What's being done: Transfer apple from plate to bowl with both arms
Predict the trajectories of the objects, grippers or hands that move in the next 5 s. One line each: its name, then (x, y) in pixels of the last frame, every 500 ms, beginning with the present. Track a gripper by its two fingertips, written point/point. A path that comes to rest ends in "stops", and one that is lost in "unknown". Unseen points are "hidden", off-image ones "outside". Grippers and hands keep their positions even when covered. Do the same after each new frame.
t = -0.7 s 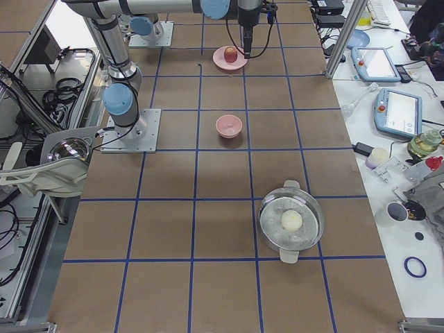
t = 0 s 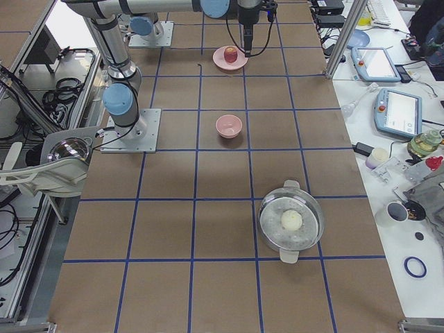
pink bowl: (229, 126) (229, 126) (229, 126) (229, 126) (229, 126) (229, 126) (228, 126) (229, 121) (228, 101) (227, 89) (226, 89)
robot's left gripper: outside outside outside outside outside outside outside/(239, 1) (235, 9)/(238, 17) (232, 26)/(235, 35) (228, 36)/(231, 45) (230, 42)/(232, 51)
robot's right gripper: (248, 43)/(248, 56) (247, 45)/(247, 58) (246, 45)/(246, 58) (243, 53)/(243, 66) (232, 83)/(232, 97) (225, 107)/(225, 120) (223, 115)/(223, 119) (227, 113)/(227, 113) (231, 89)/(231, 89) (224, 80)/(224, 81) (232, 72)/(232, 79)

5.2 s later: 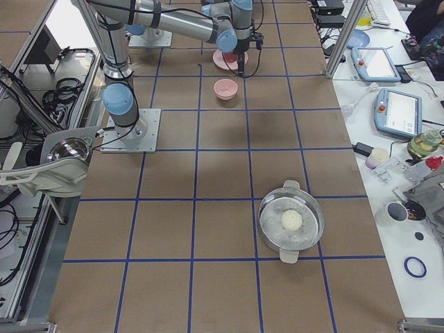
red apple: (230, 54) (231, 54) (233, 53) (232, 56) (231, 62) (229, 70) (226, 79) (226, 85) stops
robot's left gripper: (229, 44)/(232, 53) (230, 50)/(234, 59) (231, 53)/(234, 60) (237, 48)/(241, 54) (235, 55)/(242, 60) (229, 68)/(235, 73) (226, 78)/(233, 83) (224, 82)/(231, 88) (225, 74)/(234, 81) (231, 54)/(237, 62) (240, 17)/(244, 25)
robot's right gripper: (239, 67)/(240, 76) (252, 54)/(252, 66) (245, 36)/(244, 49) (244, 33)/(243, 47) (244, 34)/(245, 48) (246, 35)/(245, 48) (246, 36)/(244, 49) (246, 36)/(244, 50) stops

